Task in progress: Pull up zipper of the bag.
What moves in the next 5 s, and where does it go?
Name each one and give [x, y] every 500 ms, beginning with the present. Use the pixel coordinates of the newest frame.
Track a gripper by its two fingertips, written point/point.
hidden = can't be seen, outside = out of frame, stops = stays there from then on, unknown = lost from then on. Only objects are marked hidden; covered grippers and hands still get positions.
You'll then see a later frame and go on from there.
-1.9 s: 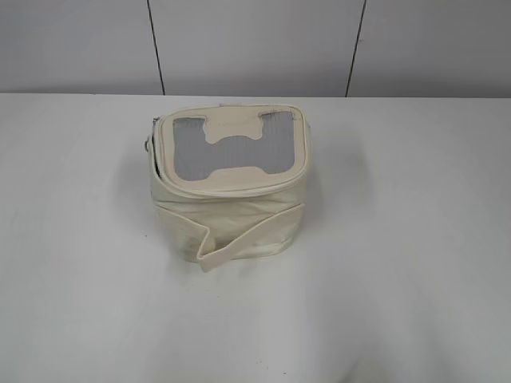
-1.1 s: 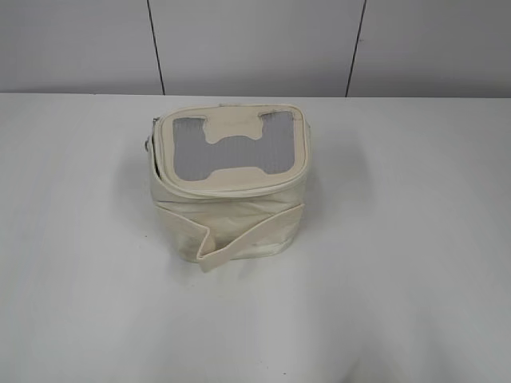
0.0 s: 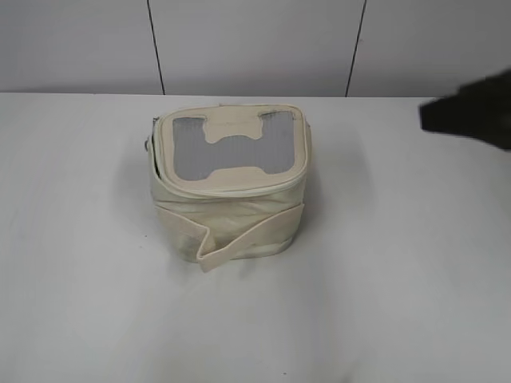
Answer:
metal ring zipper pull: [149, 139] [149, 139] [149, 138] [148, 136] [148, 136] [148, 136] [149, 134] [149, 132] [150, 130] [144, 127] [135, 133]
left gripper: outside outside outside [29, 105]/[30, 88] [88, 136]/[93, 122] [129, 150]/[136, 140] [140, 150]/[146, 139] [146, 149]/[150, 135] [152, 147]/[155, 131] [144, 148]/[148, 136] [128, 158]/[135, 148]
right gripper: [419, 107]/[422, 128] [271, 98]/[278, 114] [178, 108]/[187, 120] [187, 113]/[196, 124] stops

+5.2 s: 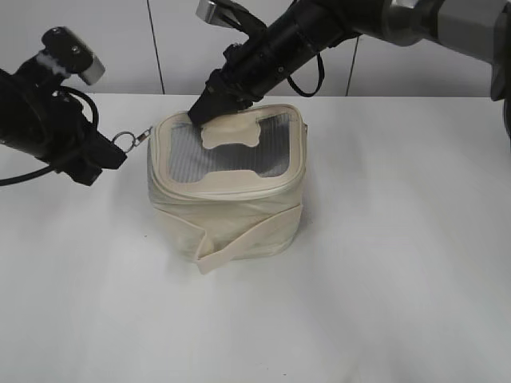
metal ring zipper pull: [130, 140] [147, 177] [188, 203] [222, 209] [211, 211] [215, 212] [215, 212] [215, 213] [216, 216] [223, 216] [223, 215]
metal ring zipper pull: [306, 132] [306, 133] [307, 133] [308, 134] [308, 136] [308, 136] [308, 136] [308, 137] hidden hidden [301, 144]
left gripper: [119, 167]/[126, 156] [139, 207]/[146, 196] [182, 233]/[190, 223] [215, 233]/[223, 222] [193, 224]/[201, 210] [211, 101]/[218, 87] [257, 96]/[265, 84] [253, 123]/[261, 112] [251, 125]/[259, 115] stops
right gripper: [188, 114]/[196, 126] [188, 116]/[197, 127] [190, 115]/[199, 127] [211, 98]/[219, 110] [256, 61]/[263, 73] [326, 91]/[331, 103] [322, 137]/[325, 152] [324, 141]/[327, 155] [313, 156]/[316, 170] [304, 154]/[306, 170] [300, 145]/[302, 161]

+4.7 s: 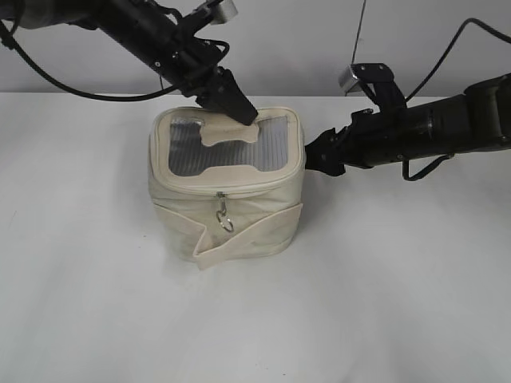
cream fabric bag with mesh lid: [227, 182] [224, 180] [225, 180] [230, 180] [233, 180] stops
metal ring zipper pull: hidden [301, 144] [310, 148] [300, 190] [281, 216] [247, 217] [230, 217] stops
left gripper: [250, 125]/[258, 115] [247, 124]/[255, 113] [248, 124]/[255, 113] [253, 124]/[261, 112] [256, 119]/[263, 107] [254, 108]/[261, 97] [216, 82]/[223, 69] [141, 42]/[148, 28] outside outside outside
right gripper: [302, 150]/[304, 168] [299, 142]/[301, 156] [305, 158]/[306, 172] [292, 204]/[294, 220] [273, 233]/[277, 250] [247, 236]/[252, 253] [282, 239]/[289, 257] [384, 241]/[393, 261] outside outside outside

